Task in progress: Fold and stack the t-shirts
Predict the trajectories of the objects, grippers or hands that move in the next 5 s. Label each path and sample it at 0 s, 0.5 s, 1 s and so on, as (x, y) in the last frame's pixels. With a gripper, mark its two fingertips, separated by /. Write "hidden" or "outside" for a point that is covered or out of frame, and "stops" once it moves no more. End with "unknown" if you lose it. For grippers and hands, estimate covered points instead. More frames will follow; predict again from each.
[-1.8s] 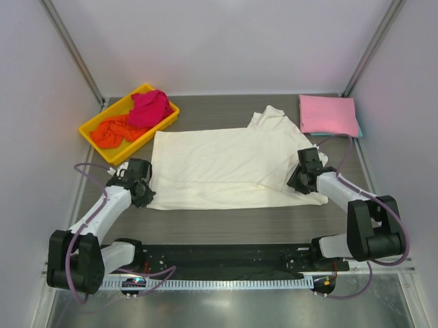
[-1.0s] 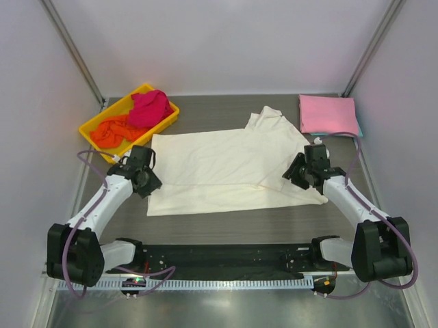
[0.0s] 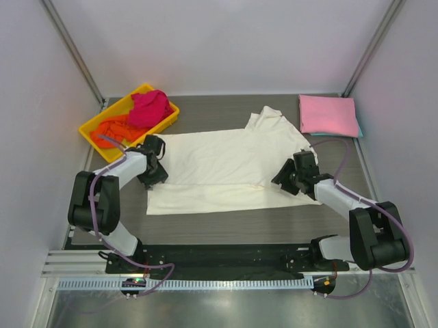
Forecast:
white t-shirt: (237, 168) (237, 168) (237, 168) (237, 168) (237, 168) (237, 168) (237, 168) (236, 169) (236, 172) (237, 178) (237, 181)
robot's left gripper: (152, 188)/(161, 182) (158, 172)/(169, 166) (166, 174)/(177, 167) (167, 176)/(178, 169) (168, 176)/(179, 169) (179, 177)/(191, 170) (179, 187)/(191, 181) (177, 189)/(188, 182) (186, 174)/(197, 168) (180, 193)/(192, 186) (225, 165)/(234, 162)
robot's right gripper: (273, 181)/(282, 187) (275, 181)/(285, 188) (274, 180)/(280, 186) (271, 170)/(276, 174) (265, 158)/(271, 162) (288, 163)/(296, 168) (306, 188)/(312, 192) (317, 196)/(322, 201) (305, 182)/(308, 186) (310, 206)/(313, 210) (300, 173)/(304, 177)

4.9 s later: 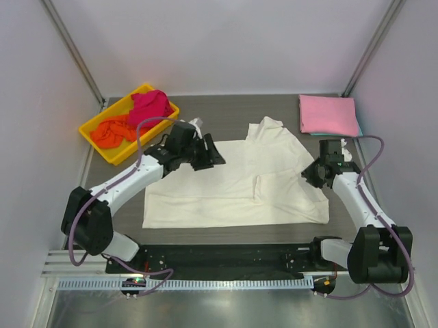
robot's left gripper: (214, 166)/(224, 162) (266, 188)/(269, 187) (258, 186)/(263, 185) (245, 171)/(254, 170) (200, 141)/(209, 137) (196, 138)/(205, 135) (174, 132)/(184, 129) (161, 136)/(170, 135) (160, 136)/(169, 137) (162, 141)/(170, 143) (161, 142)/(167, 144)
robot's right gripper: (303, 177)/(307, 181) (290, 172)/(294, 174) (290, 171)/(293, 174) (284, 136)/(292, 140) (278, 114)/(284, 116) (276, 120)/(283, 121) (277, 121)/(278, 121) (270, 113)/(270, 113) (268, 111)/(268, 111) (271, 110)/(271, 110) (272, 111)/(272, 111)

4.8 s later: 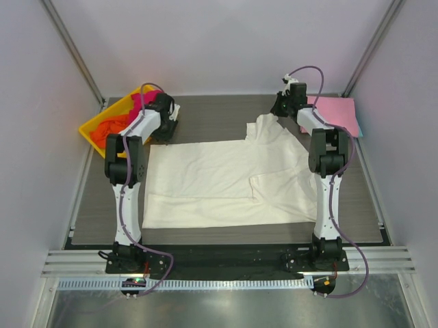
white t-shirt: (236, 180) (236, 179) (236, 179) (236, 179) (236, 179) (236, 180) (236, 180) (236, 181) (236, 183) (236, 186) (236, 189)
robot's left gripper: (160, 141)/(167, 144) (164, 144)/(165, 144) (165, 145)/(165, 145) (160, 144)/(161, 144) (153, 147)/(158, 147) (153, 148)/(157, 148) (156, 148)/(156, 148) (155, 148)/(155, 148) (154, 153)/(154, 153) (151, 156)/(151, 156) (150, 162)/(150, 162)
robot's right gripper: (271, 111)/(271, 111) (273, 109)/(273, 109) (274, 107)/(274, 107) (275, 109)/(275, 109) (275, 110)/(275, 110) (275, 111)/(275, 111) (278, 111)/(278, 111) (283, 110)/(283, 110) (297, 123)/(297, 123) (307, 143)/(307, 143) (311, 158)/(311, 158)

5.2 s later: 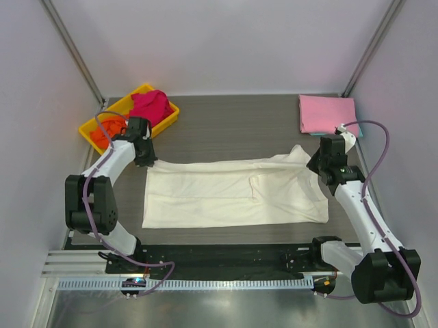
robot's left gripper: (151, 165)/(151, 165) (150, 168)/(150, 168) (151, 177)/(151, 177) (148, 179)/(148, 179) (148, 181)/(148, 181) (141, 185)/(147, 182) (158, 184)/(162, 181) (147, 191)/(152, 189) (157, 180)/(162, 178) (158, 174)/(164, 172) (155, 160)/(161, 158)
robot's right gripper: (314, 163)/(314, 163) (315, 174)/(315, 174) (314, 186)/(314, 186) (314, 185)/(314, 185) (313, 187)/(313, 187) (306, 189)/(310, 193) (280, 172)/(283, 174) (254, 184)/(258, 185) (257, 182)/(261, 183) (255, 166)/(258, 166) (259, 154)/(262, 155)

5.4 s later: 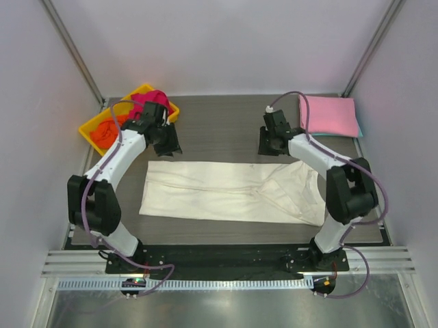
robot's left gripper: (174, 155)/(181, 152) (191, 170)/(198, 168) (194, 170)/(201, 168) (197, 171)/(204, 169) (217, 182)/(223, 180) (224, 181)/(230, 179) (213, 173)/(220, 170) (213, 175)/(219, 172) (211, 178)/(217, 176) (224, 189)/(230, 187) (239, 200)/(246, 199)
robot's right gripper: (260, 153)/(265, 153) (271, 174)/(280, 174) (268, 179)/(277, 180) (261, 186)/(269, 187) (266, 193)/(274, 195) (275, 178)/(281, 179) (268, 179)/(275, 180) (269, 179)/(270, 179) (262, 190)/(262, 190) (250, 204)/(254, 205) (281, 194)/(285, 197)

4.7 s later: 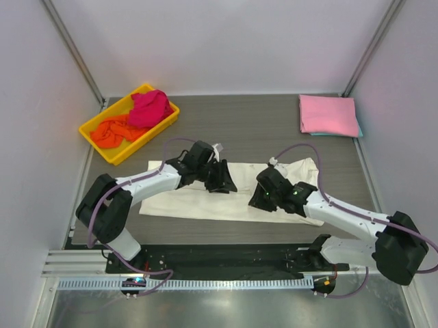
robot's left gripper: (230, 192)/(237, 190) (240, 204)/(247, 203) (247, 205)/(254, 205) (250, 204)/(255, 204) (253, 205)/(253, 205) (255, 203)/(255, 203) (254, 204)/(254, 204) (254, 204)/(254, 204) (251, 207)/(251, 207) stops
robot's right gripper: (250, 203)/(255, 205) (299, 189)/(303, 192) (298, 202)/(302, 205) (296, 203)/(301, 207) (299, 206)/(299, 206) (302, 204)/(302, 204) (303, 208)/(303, 208) (304, 210)/(305, 212) (309, 174)/(315, 178) (309, 166)/(314, 169) (311, 169)/(314, 170)

